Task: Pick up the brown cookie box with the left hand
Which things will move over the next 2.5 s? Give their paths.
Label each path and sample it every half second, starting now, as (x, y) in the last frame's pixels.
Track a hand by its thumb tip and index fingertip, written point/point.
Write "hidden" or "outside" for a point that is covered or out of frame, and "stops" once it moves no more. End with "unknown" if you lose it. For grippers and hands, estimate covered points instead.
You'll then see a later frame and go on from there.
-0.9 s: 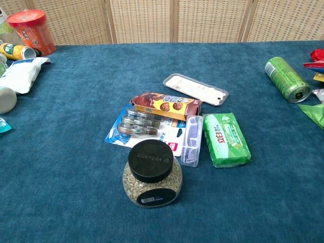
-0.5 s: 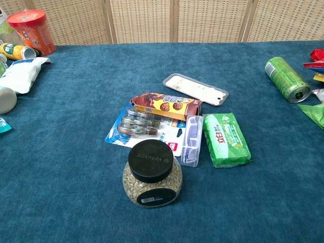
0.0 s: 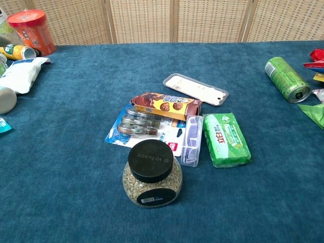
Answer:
brown and yellow cookie box: (166, 106) (166, 106) (166, 106) (166, 105) (145, 86) (79, 47)
left robot hand: outside (95, 113)/(119, 69) (151, 118)/(169, 79) (165, 120)/(181, 92) (152, 99)/(163, 74) (92, 61)/(92, 24)

